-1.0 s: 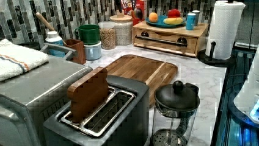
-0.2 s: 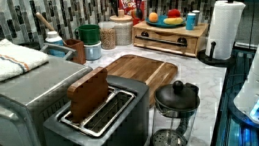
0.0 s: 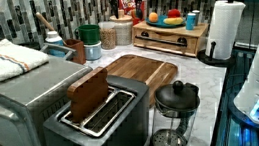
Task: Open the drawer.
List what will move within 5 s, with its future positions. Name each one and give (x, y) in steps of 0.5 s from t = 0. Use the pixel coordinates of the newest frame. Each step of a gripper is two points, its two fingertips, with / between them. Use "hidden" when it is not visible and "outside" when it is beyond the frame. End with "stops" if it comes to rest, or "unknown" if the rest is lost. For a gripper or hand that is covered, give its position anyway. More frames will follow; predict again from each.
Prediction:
black robot gripper: (117, 19)/(139, 17) (130, 26)/(145, 20) (140, 29)/(153, 22) (143, 26)/(154, 19) (146, 24)/(155, 17) (147, 35)/(155, 28) (148, 41)/(156, 34) (148, 45)/(156, 37) (149, 50)/(157, 42) (148, 50)/(157, 42) (147, 52)/(156, 43)

